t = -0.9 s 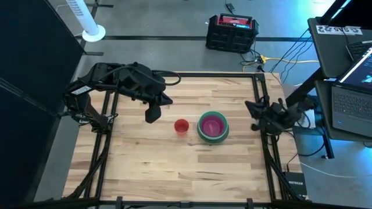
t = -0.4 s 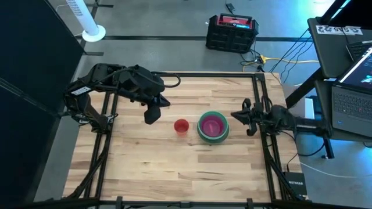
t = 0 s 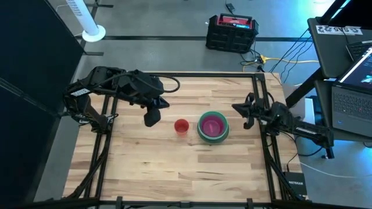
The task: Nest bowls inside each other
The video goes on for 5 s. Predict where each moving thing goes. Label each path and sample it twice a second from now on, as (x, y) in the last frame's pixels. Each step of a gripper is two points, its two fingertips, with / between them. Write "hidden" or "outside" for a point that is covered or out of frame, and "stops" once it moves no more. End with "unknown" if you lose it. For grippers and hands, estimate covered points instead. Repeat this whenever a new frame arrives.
robot's left gripper: (169, 105)/(169, 105) (169, 105)/(169, 105) (168, 95)/(168, 95) (165, 103)/(165, 103) (154, 114)/(154, 114) (146, 118)/(146, 118) (144, 115)/(144, 115) stops

